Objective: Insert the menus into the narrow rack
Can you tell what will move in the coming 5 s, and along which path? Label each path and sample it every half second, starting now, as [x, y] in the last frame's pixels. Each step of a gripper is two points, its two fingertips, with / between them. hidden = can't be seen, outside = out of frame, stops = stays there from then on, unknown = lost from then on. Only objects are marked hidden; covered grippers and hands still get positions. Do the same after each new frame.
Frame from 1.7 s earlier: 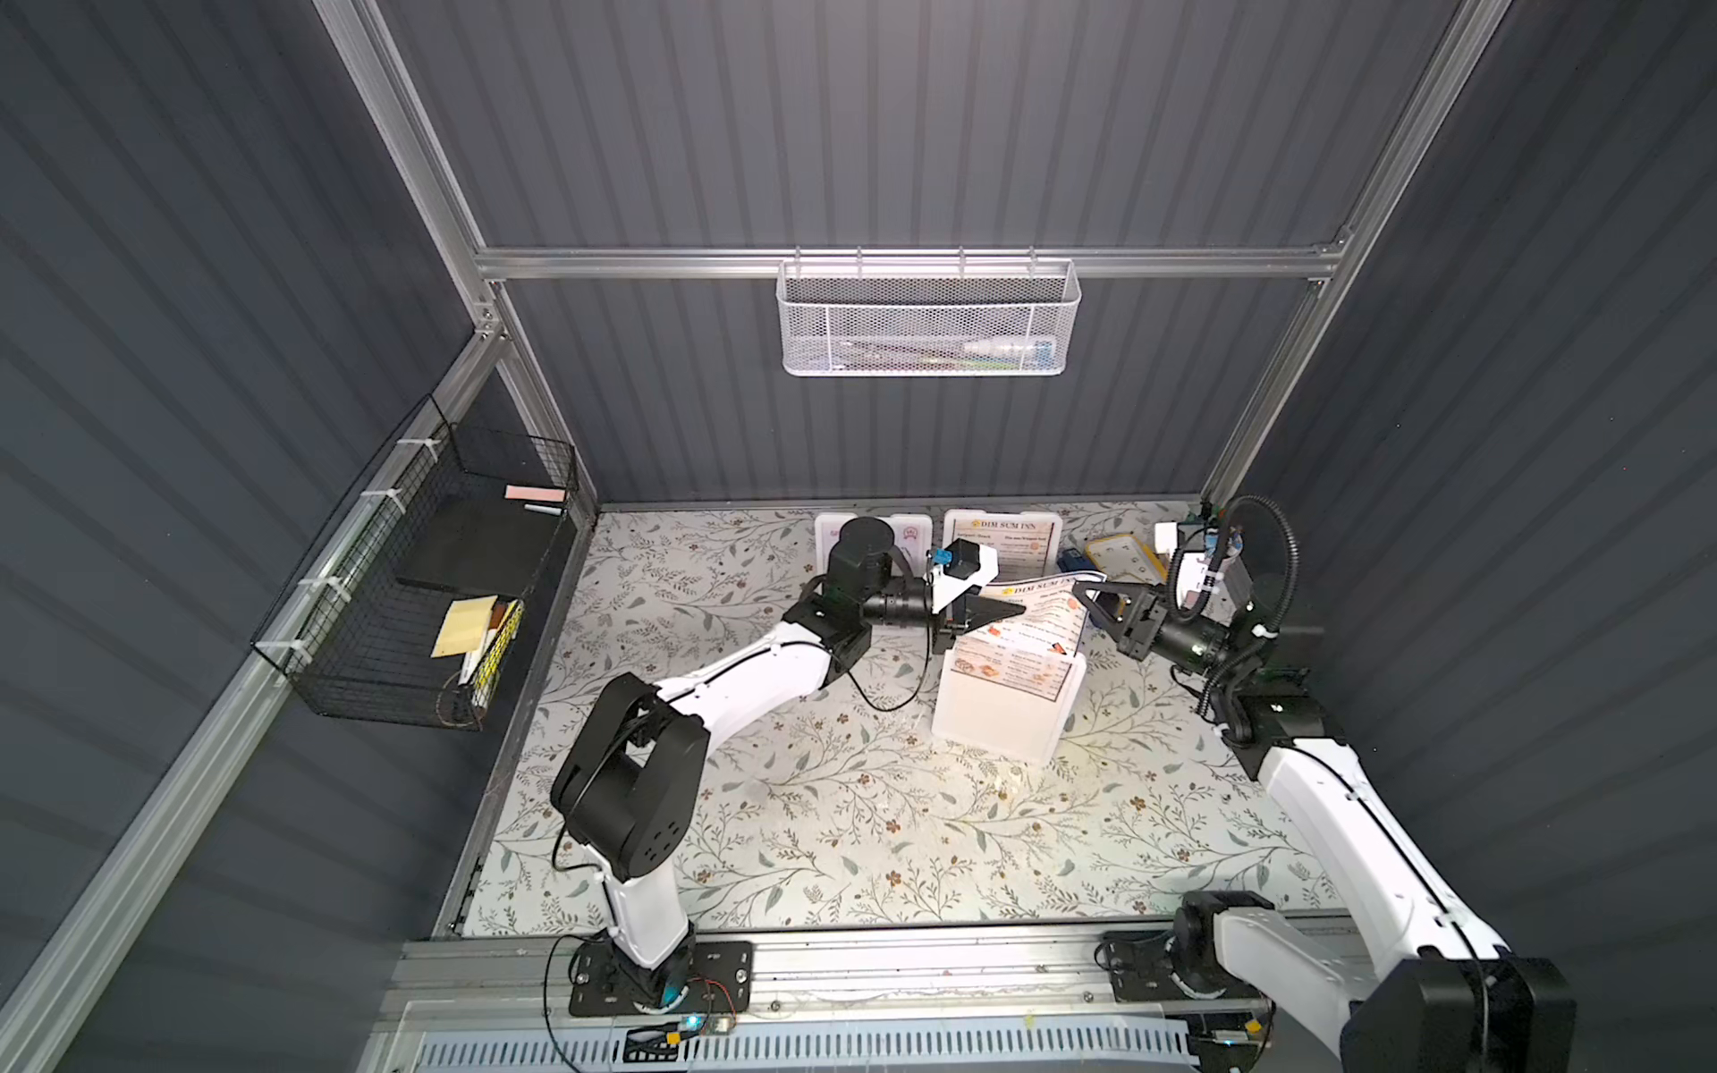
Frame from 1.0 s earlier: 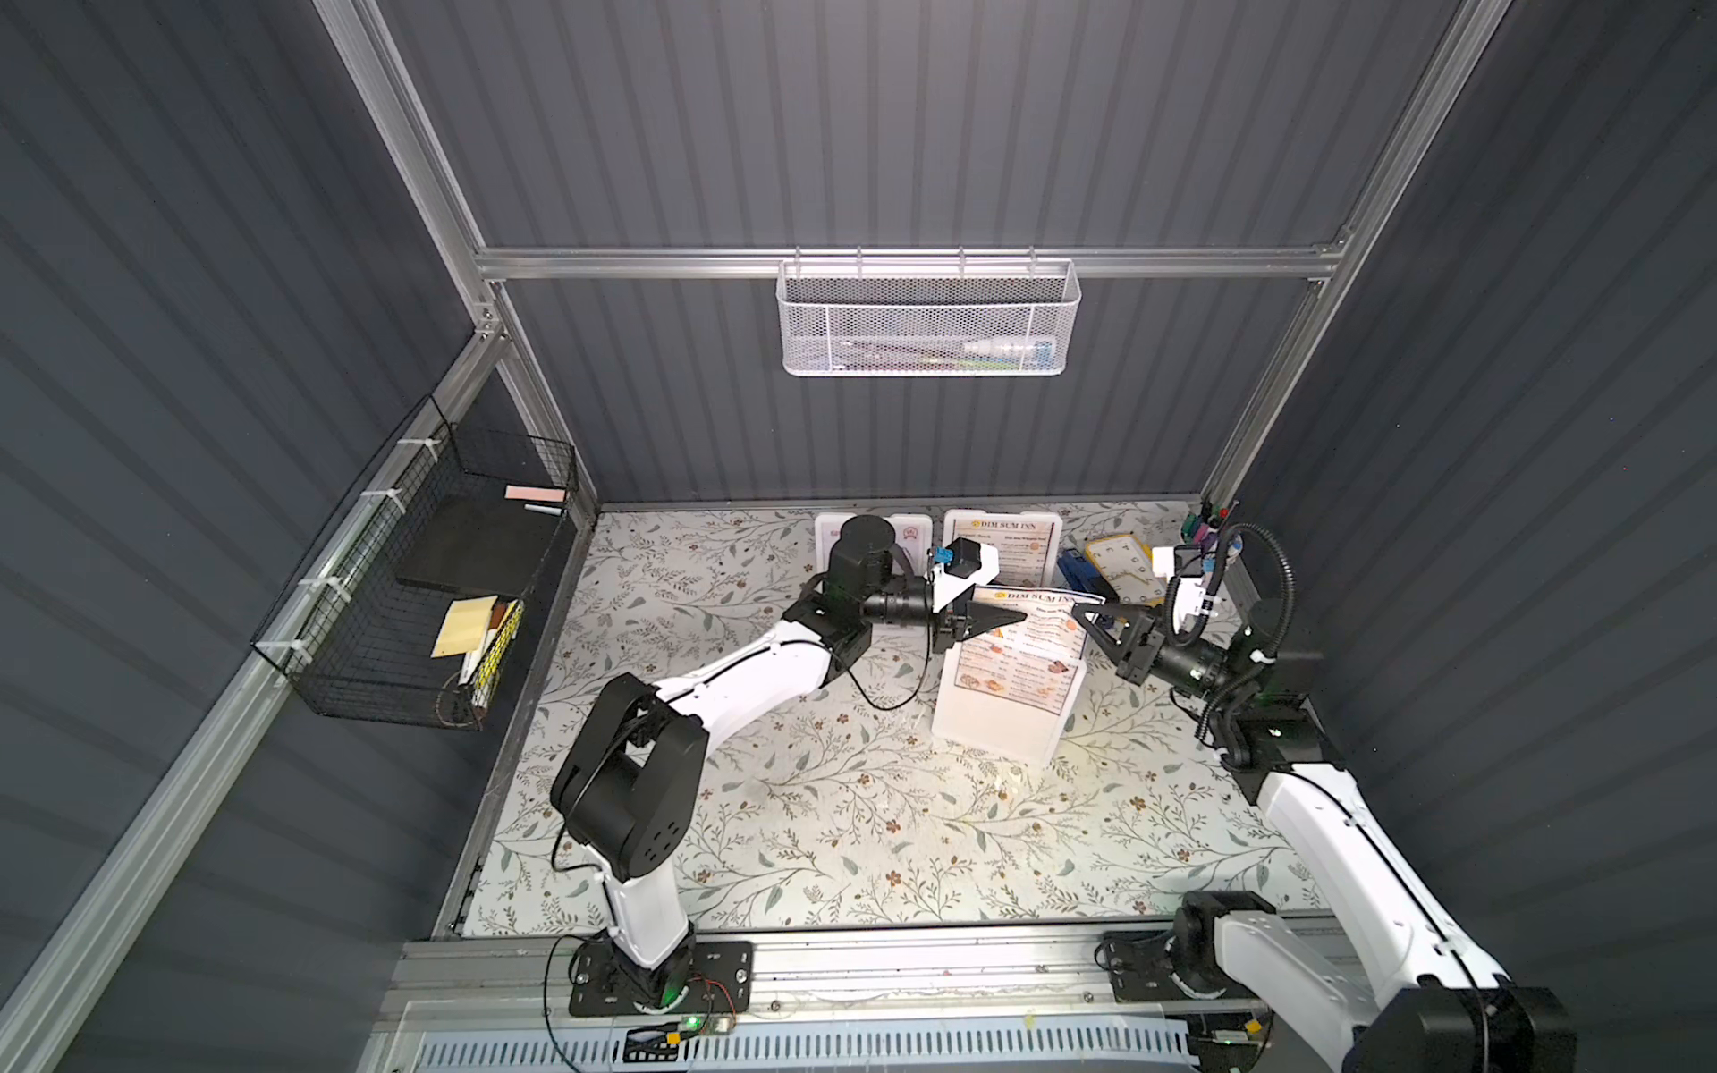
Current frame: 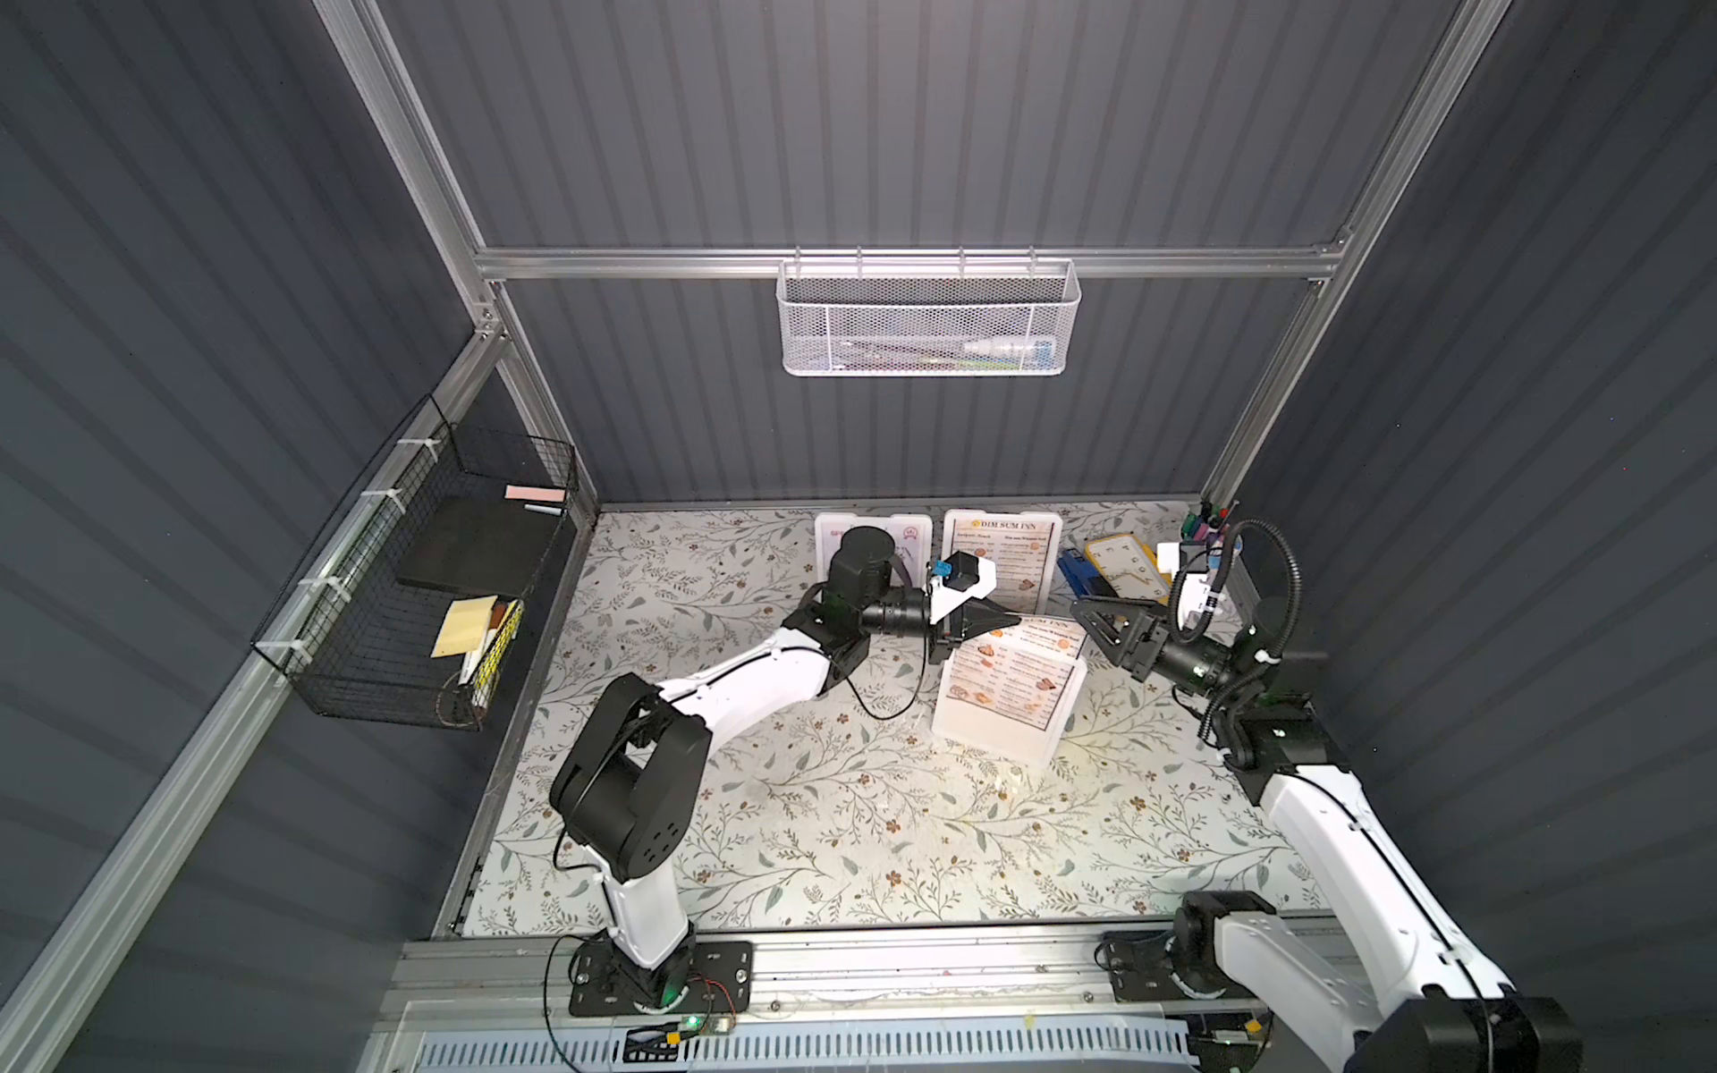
printed menu sheet: [1014, 671] [1012, 674] [1011, 678] [1009, 681] [1007, 686] [1006, 690] [1004, 693] [1003, 695] [1001, 695] [988, 695] [956, 693]
white menu holder: [1006, 697] [1005, 697] [1004, 697] [1003, 697] [1003, 697] [1003, 697] [1003, 697] [1003, 696] [1001, 695] [988, 695] [956, 693]
robot's left gripper: [1017, 620]/[1017, 620] [1014, 626]/[1014, 626] [1013, 628]/[1013, 632] [1011, 626]/[1012, 635] [1009, 623]/[1010, 640] [1003, 601]/[1010, 650] [984, 575]/[1001, 630] [928, 628]/[955, 682] [935, 638]/[960, 689] [923, 619]/[950, 667] [874, 602]/[912, 648]
robot's right gripper: [1073, 606]/[1081, 601] [1064, 601]/[1082, 599] [1053, 621]/[1077, 619] [1048, 623]/[1074, 621] [1047, 623]/[1074, 621] [1049, 626]/[1080, 624] [1038, 611]/[1072, 607] [1067, 645]/[1128, 642] [1039, 696]/[1097, 695] [1007, 696]/[1050, 689] [988, 699]/[998, 695]

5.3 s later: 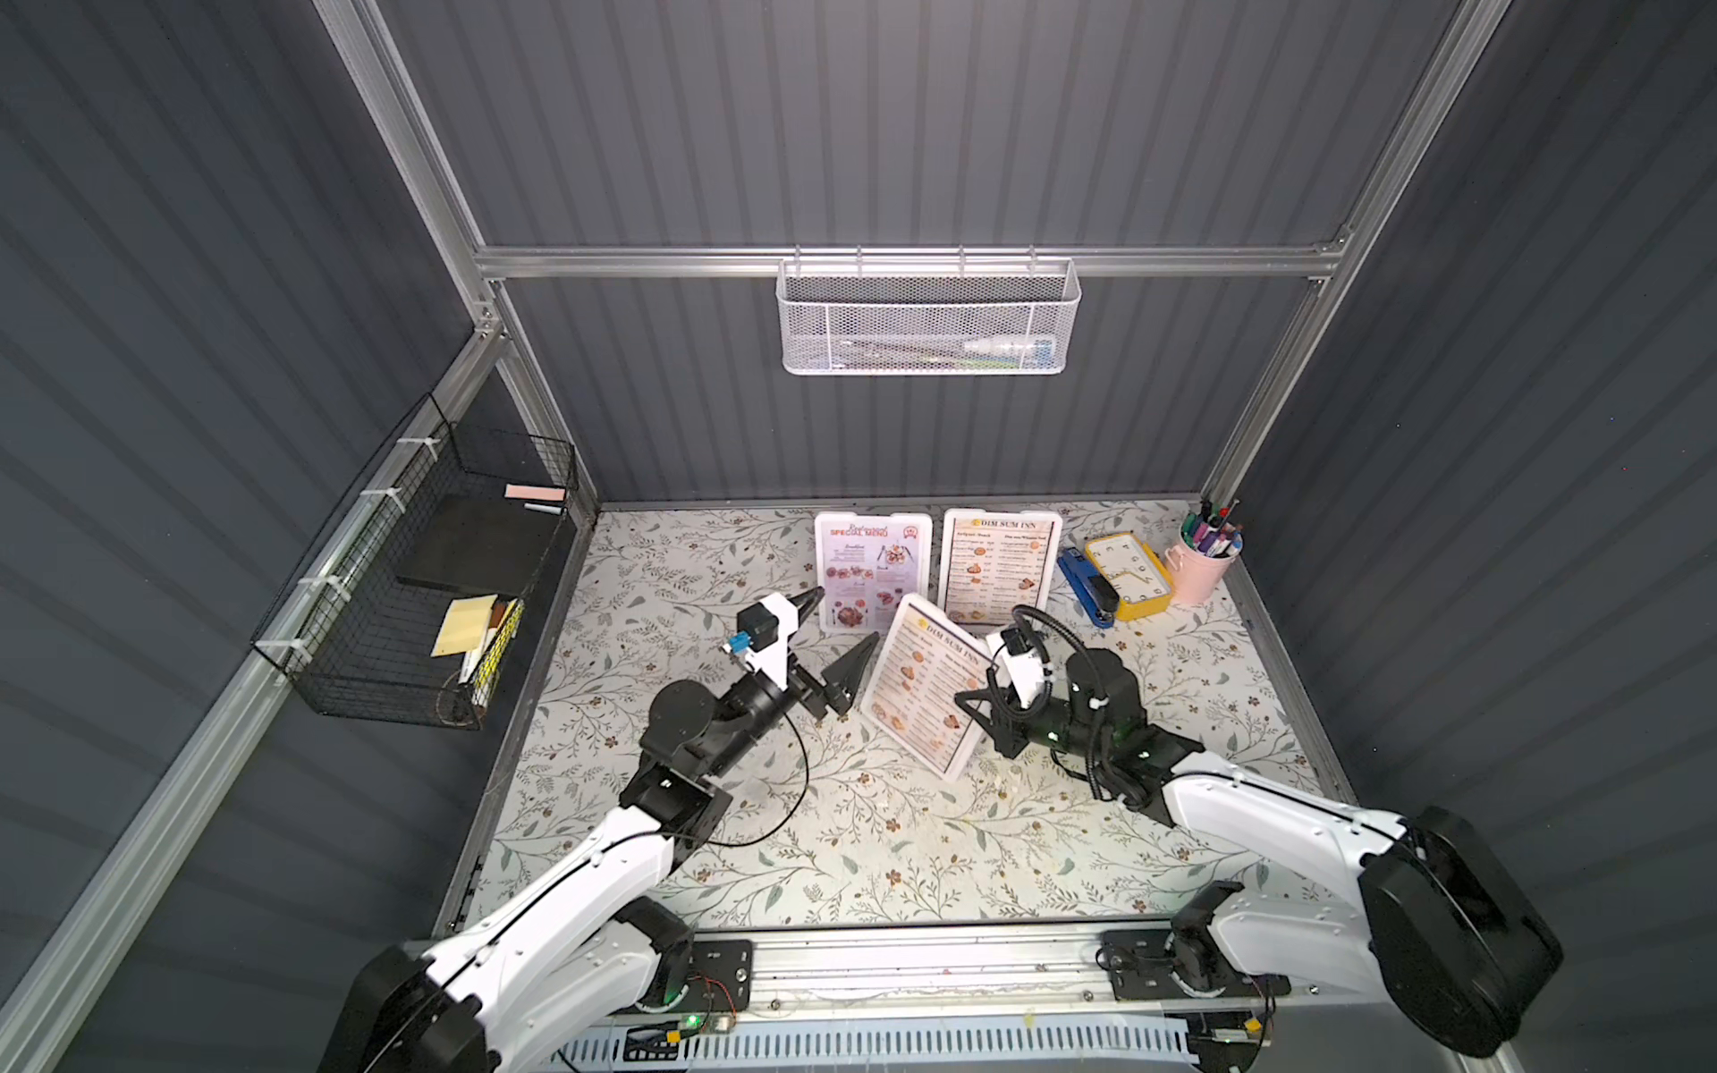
printed menu sheet: [928, 689] [786, 715] [720, 678] [714, 673] [716, 670] [718, 660] [719, 647] [717, 631] [708, 602] [704, 591] [699, 586]
white menu holder: [928, 689] [786, 715] [720, 678] [714, 673] [716, 670] [718, 660] [719, 647] [717, 631] [708, 602] [704, 591] [699, 586]
robot's left gripper: [825, 593]/[876, 637] [737, 612]/[803, 628] [709, 631]/[774, 628] [729, 665]/[788, 651] [723, 684]/[777, 658] [724, 686]/[776, 654] [710, 680]/[760, 641] [687, 686]/[732, 639] [685, 660]/[725, 613] [668, 644]/[705, 594] [647, 651]/[669, 613]
robot's right gripper: [956, 699]/[960, 695] [798, 714]/[800, 709] [739, 675]/[743, 665] [759, 674]/[773, 651] [836, 651]/[861, 628] [936, 667]/[972, 641] [965, 680]/[1004, 657] [957, 691]/[995, 670] [970, 694]/[1009, 674] [977, 698]/[1016, 680] [980, 706]/[1020, 688]

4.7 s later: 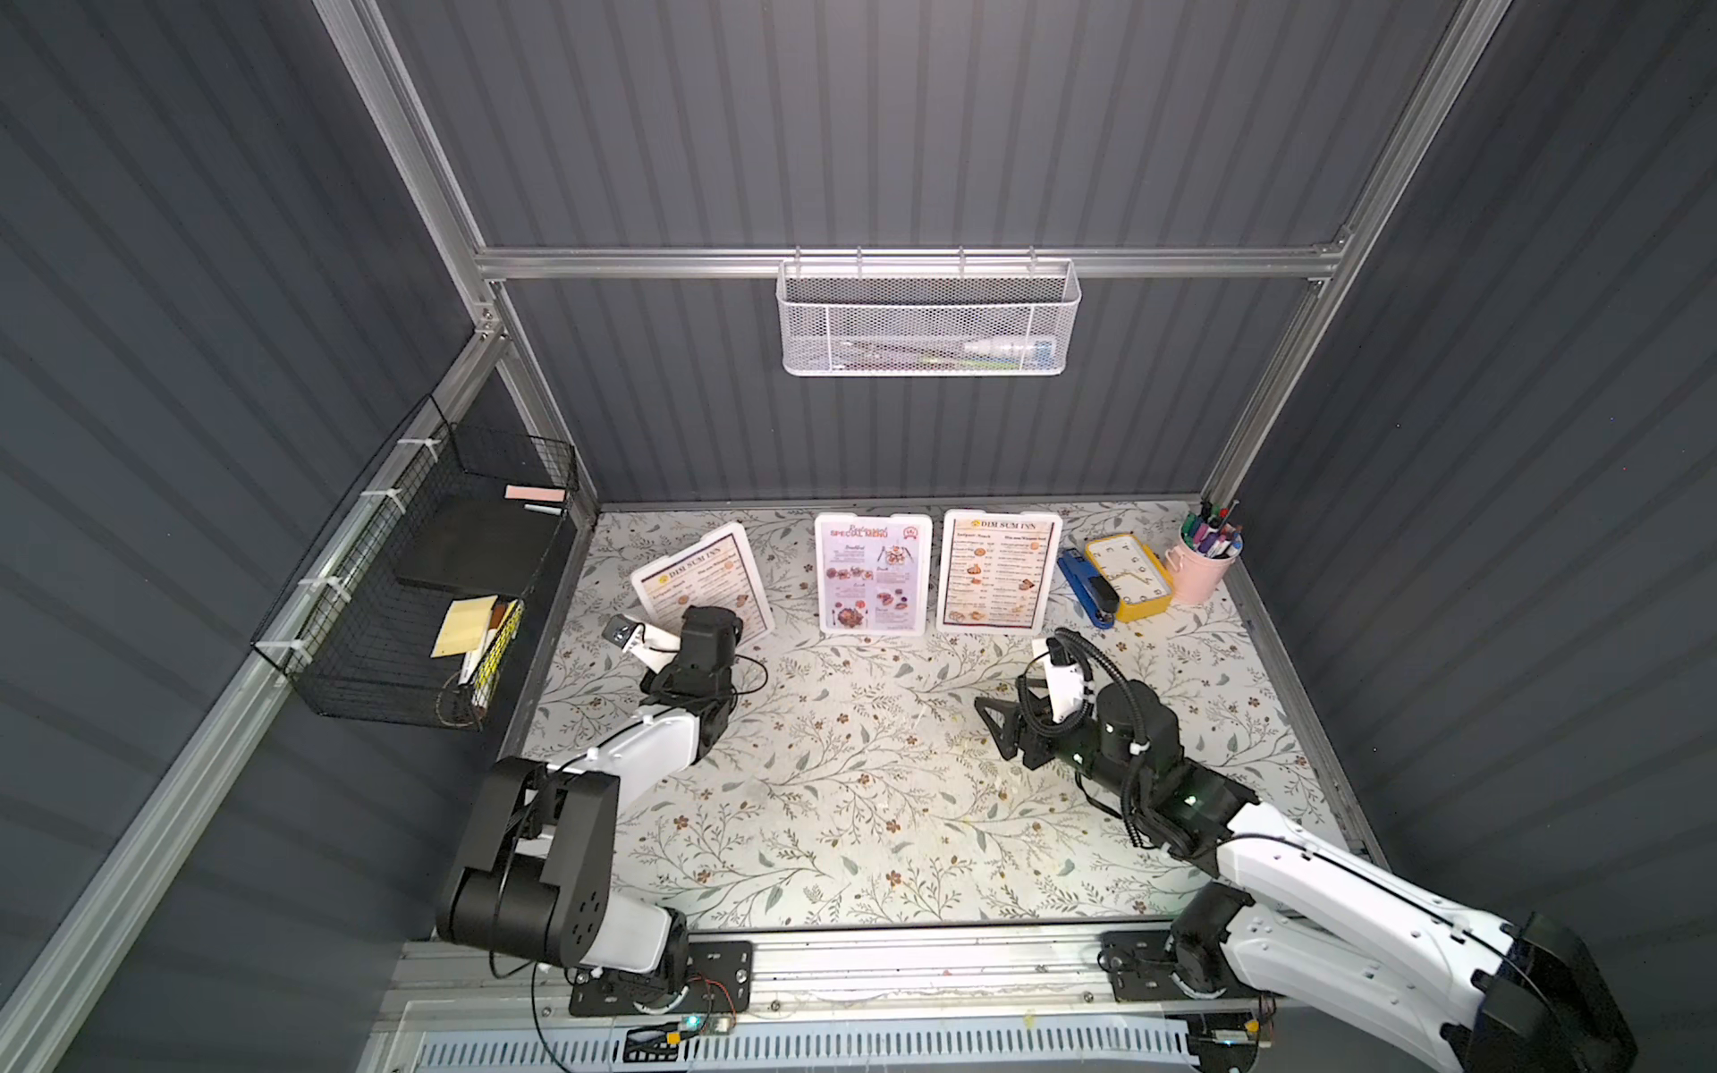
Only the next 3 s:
robot's left gripper: [660, 651]/[690, 606] [638, 629]/[658, 595] [643, 613]/[665, 580] [605, 605]/[656, 559] [614, 621]/[679, 593] [625, 596]/[694, 580] [656, 578]/[725, 578]
robot's right gripper: [977, 700]/[1017, 683] [982, 707]/[1023, 689] [985, 703]/[1026, 687] [1039, 625]/[1110, 627] [1142, 638]/[1214, 658] [1119, 649]/[1186, 661] [1104, 633]/[1167, 640]

